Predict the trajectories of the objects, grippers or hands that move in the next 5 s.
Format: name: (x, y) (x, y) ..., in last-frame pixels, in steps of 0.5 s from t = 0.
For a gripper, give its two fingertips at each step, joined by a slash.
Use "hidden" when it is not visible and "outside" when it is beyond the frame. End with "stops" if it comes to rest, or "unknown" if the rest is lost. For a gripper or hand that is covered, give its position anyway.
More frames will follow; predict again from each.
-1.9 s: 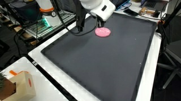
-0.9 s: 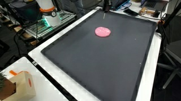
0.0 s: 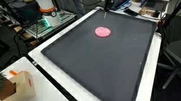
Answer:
thin wooden stick: (105, 15) (106, 15) (108, 17) (108, 20) (106, 21) (105, 21) (104, 22) (103, 23) (104, 24) (105, 23) (105, 21)
gripper: (107, 12)/(106, 11) (108, 12)/(108, 11) (110, 13)/(109, 13) (110, 16)/(109, 16) (109, 17)/(108, 18) (107, 17)/(106, 18) (106, 19)/(105, 19) (106, 20)/(105, 20) (106, 20)/(105, 20) (107, 20)/(107, 19) (107, 17)/(106, 17)

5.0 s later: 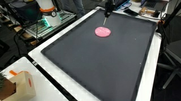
thin wooden stick: (105, 21) (106, 15) (106, 8) (108, 2) (109, 1) (108, 2) (103, 9) (100, 18) (100, 25) (100, 28) (101, 30)
gripper: (107, 17)/(106, 17) (107, 12)/(106, 11) (108, 3)/(107, 3) outside outside outside (104, 6)/(103, 5) (101, 15)/(100, 14) (100, 22)/(100, 22) (101, 27)/(100, 26) (101, 28)/(101, 28)

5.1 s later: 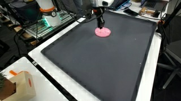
thin wooden stick: (101, 30) (101, 30) (101, 30) (101, 30) (101, 29) (101, 24) (102, 15) (103, 7) (104, 4) stops
gripper: (101, 29)/(101, 28) (101, 29)/(101, 28) (101, 29)/(101, 28) (101, 29)/(101, 28) (101, 28)/(101, 27) (102, 22)/(101, 21) (103, 11)/(102, 10) (105, 1)/outside outside outside outside

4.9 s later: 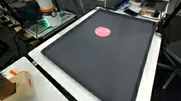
thin wooden stick: (105, 3) (104, 6) (102, 10) hidden hidden hidden hidden hidden hidden hidden (105, 16)
gripper: outside (105, 2)/(105, 1) (102, 8)/(101, 7) (99, 14)/(99, 13) (98, 20)/(97, 18) (97, 23)/(97, 21) (97, 24)/(97, 23) (98, 24)/(98, 22) (100, 23)/(100, 22) (103, 19)/(103, 17) (104, 14)/(104, 13)

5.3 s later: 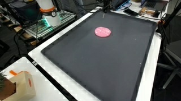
thin wooden stick: (104, 15) (105, 17) (105, 19) (106, 19) (107, 18) (106, 17) (105, 19) (105, 21) (105, 22) stops
gripper: (105, 13)/(105, 12) (107, 14)/(106, 13) (108, 15)/(107, 15) (108, 15)/(107, 15) (109, 14)/(108, 13) (108, 13)/(107, 13) (108, 15)/(107, 16) (108, 17)/(107, 18) (107, 18)/(107, 19) stops

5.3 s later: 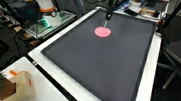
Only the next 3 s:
thin wooden stick: (106, 24) (108, 25) (105, 24) (104, 22) (105, 16) (105, 10) (105, 6)
gripper: (108, 20)/(108, 20) (110, 21)/(110, 21) (107, 21)/(107, 21) (107, 18)/(106, 18) (106, 12)/(106, 11) (106, 5)/(106, 4) (106, 1)/(106, 1)

